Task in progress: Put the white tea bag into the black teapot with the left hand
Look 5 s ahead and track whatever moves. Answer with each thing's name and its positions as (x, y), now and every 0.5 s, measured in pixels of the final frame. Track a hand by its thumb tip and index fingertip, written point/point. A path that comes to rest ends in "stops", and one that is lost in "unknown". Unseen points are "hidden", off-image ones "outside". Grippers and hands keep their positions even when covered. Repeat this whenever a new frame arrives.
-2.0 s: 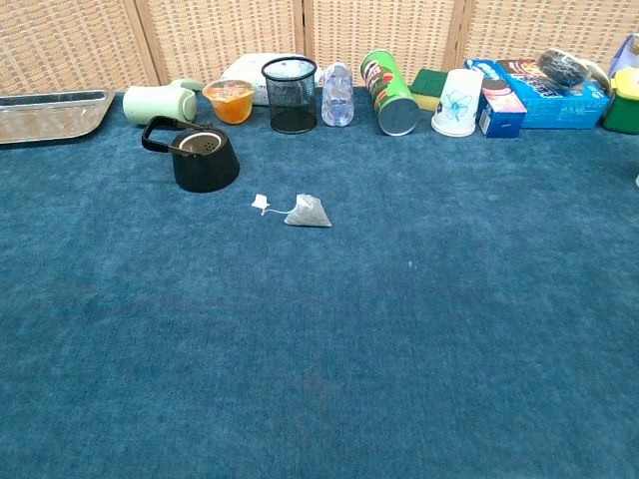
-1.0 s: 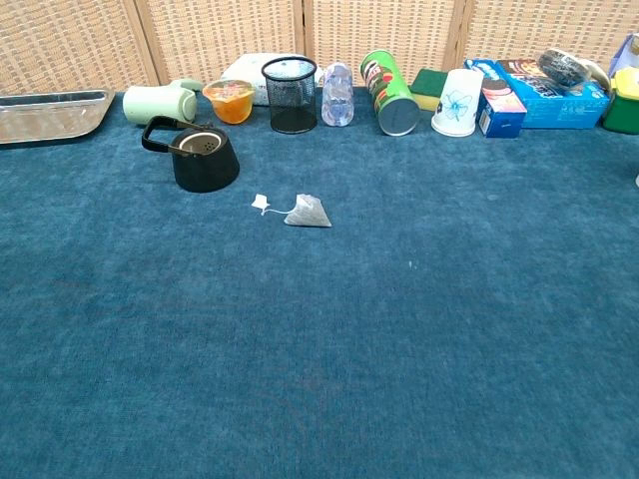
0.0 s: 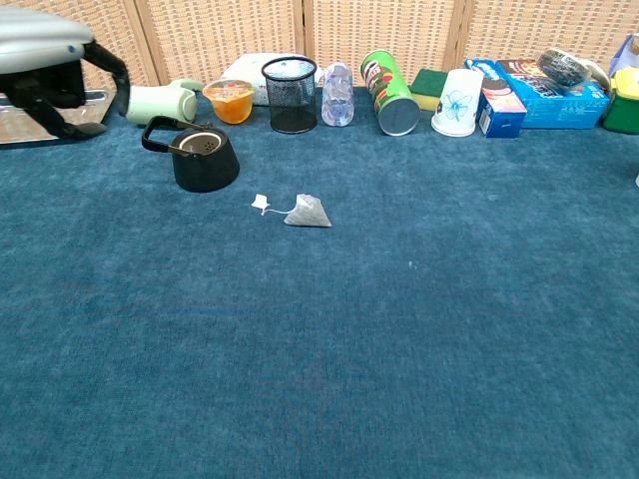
white tea bag: (308, 213) (308, 213) (308, 213) (308, 213) (308, 213) (308, 213) (308, 213) (308, 213) (308, 213) (308, 213) (294, 209)
left robot hand: (104, 128)/(123, 113) (175, 152)/(188, 140) (215, 176)/(223, 165) (235, 189)/(241, 178) (255, 197)/(262, 186) (267, 201)/(272, 191) (266, 204)/(270, 197) (263, 204)/(263, 199) (263, 192)/(263, 188) (259, 163)/(256, 158) (247, 114)/(244, 107)

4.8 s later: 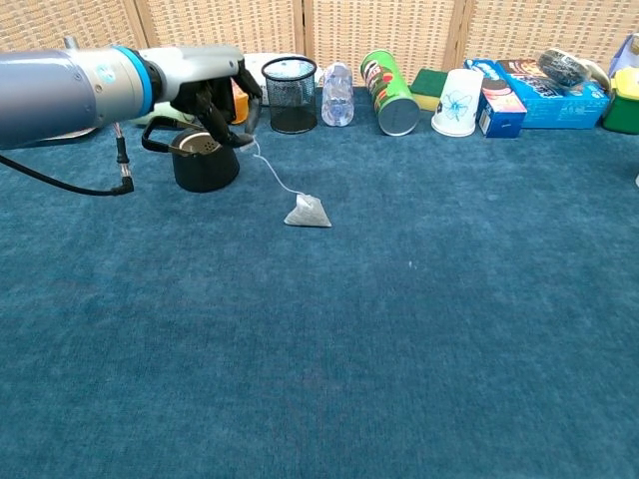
white tea bag: (308, 213) (275, 203) (245, 176) (196, 133) (218, 134) (203, 138) (199, 142) stops
left robot hand: (252, 139)/(249, 133) (241, 76)/(237, 69) (214, 30)/(209, 23) outside outside (165, 11)/(159, 4) (174, 24)/(168, 17) (197, 55)/(191, 48) (225, 92)/(221, 86) (227, 131)/(227, 103) (191, 120)/(191, 89)

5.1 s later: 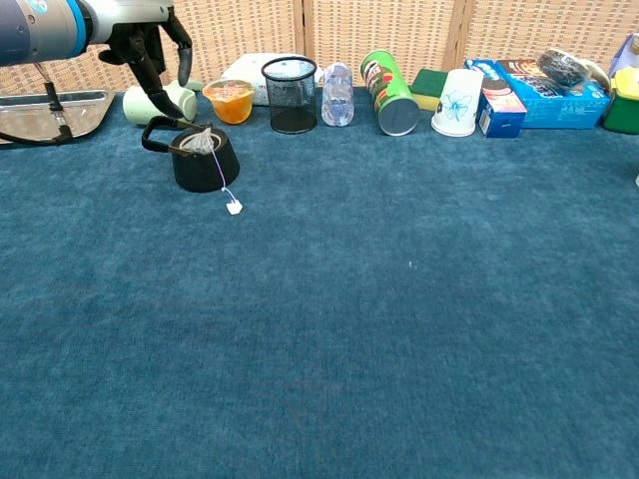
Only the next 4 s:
left robot hand: (182, 116)/(183, 85) (158, 81)/(174, 101) (165, 95)/(196, 109) (179, 119)/(208, 130) (176, 122)/(204, 136) (177, 98)/(209, 111) (153, 58)/(195, 70) (77, 24)/(125, 33) (0, 18)/(19, 24)

